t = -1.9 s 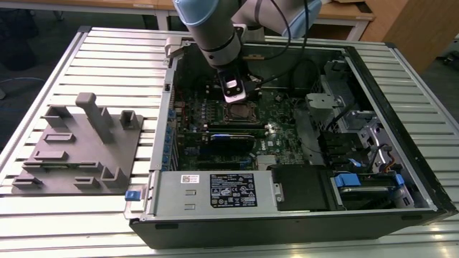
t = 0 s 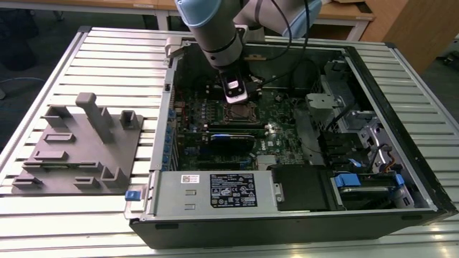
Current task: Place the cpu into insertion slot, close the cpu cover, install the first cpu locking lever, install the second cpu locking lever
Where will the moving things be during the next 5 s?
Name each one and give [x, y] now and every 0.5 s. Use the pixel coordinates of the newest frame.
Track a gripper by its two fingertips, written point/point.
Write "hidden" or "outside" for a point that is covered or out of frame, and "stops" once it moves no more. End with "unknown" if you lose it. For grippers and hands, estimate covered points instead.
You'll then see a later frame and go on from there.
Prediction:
gripper: [247, 101]/[247, 101] [247, 100]/[247, 100] [248, 96]/[248, 96] [248, 95]/[248, 95] [248, 95]/[247, 95] [244, 98]/[244, 98] [240, 100]/[240, 100] [239, 100]/[239, 100] [240, 103]/[239, 103] stops

